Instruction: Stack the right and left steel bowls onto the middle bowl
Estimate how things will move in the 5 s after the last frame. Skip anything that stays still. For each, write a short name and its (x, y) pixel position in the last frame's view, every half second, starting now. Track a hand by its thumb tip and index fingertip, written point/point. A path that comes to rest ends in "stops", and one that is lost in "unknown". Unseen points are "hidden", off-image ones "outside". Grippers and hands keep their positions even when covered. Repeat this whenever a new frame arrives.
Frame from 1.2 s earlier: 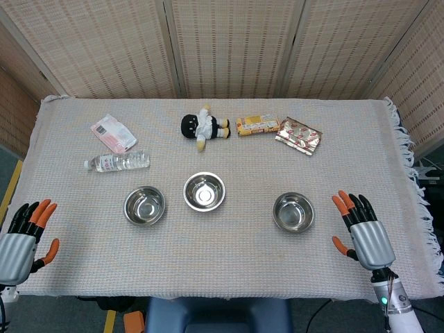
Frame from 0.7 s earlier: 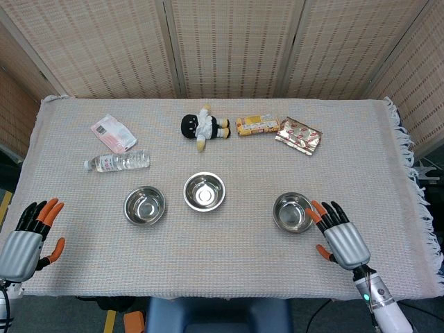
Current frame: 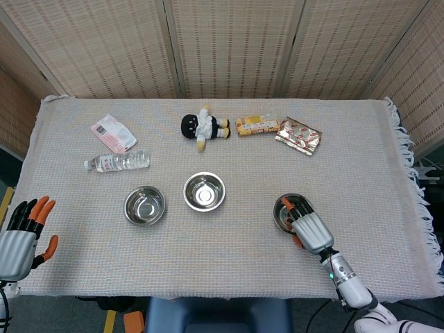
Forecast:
steel bowl: (293, 213) (277, 210) (241, 197) (207, 186) (201, 189) stops
steel bowl: (144, 205) (144, 205) (144, 205) (144, 205) (144, 205) (144, 205) (144, 205) (145, 205) (151, 195) (172, 187) (199, 187)
left robot hand: (55, 236)/(54, 201) (56, 237)/(55, 202) (59, 240)/(59, 204) (61, 242)/(63, 207) (65, 242)/(67, 207) (91, 244)/(95, 209) (130, 237)/(138, 205) (139, 227)/(144, 194) (146, 216)/(151, 182) (165, 208)/(172, 174) (188, 206)/(202, 177)
right robot hand: (294, 237)/(282, 198) (285, 227)/(274, 191) (250, 215)/(239, 178) (215, 206)/(202, 170) (215, 212)/(201, 181) (269, 225)/(265, 184) (326, 227)/(334, 186) (328, 227)/(336, 185) (327, 228)/(335, 185) (331, 227)/(341, 183) (339, 224)/(352, 180)

